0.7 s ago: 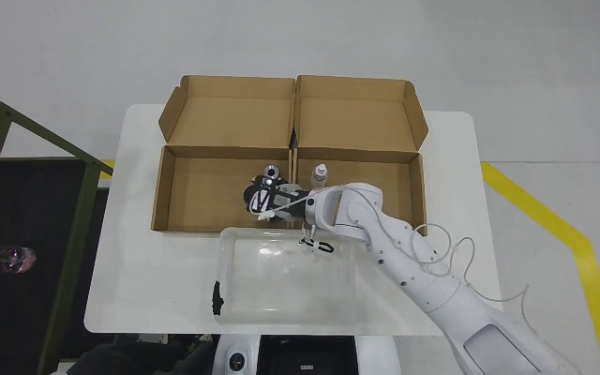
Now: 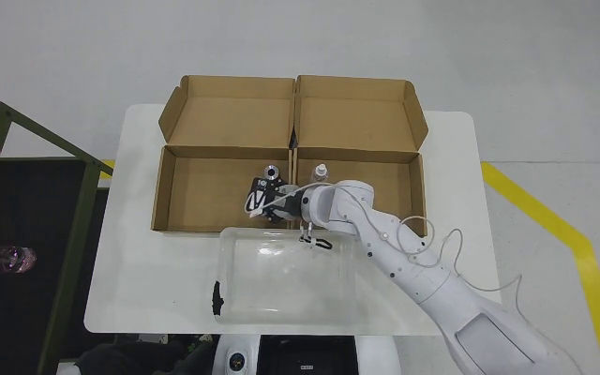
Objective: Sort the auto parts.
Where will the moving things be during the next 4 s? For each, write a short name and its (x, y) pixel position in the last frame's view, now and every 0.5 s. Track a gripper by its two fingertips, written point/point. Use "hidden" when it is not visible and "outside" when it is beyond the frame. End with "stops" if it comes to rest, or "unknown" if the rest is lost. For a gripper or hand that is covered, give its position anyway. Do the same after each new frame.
robot's right gripper: (252, 211)/(259, 186) (255, 213)/(263, 184) (243, 211)/(252, 175) (251, 207)/(261, 169) (288, 203)/(304, 166) (341, 211)/(365, 174) (388, 216)/(427, 182) (412, 223)/(468, 186) (420, 222)/(478, 188)

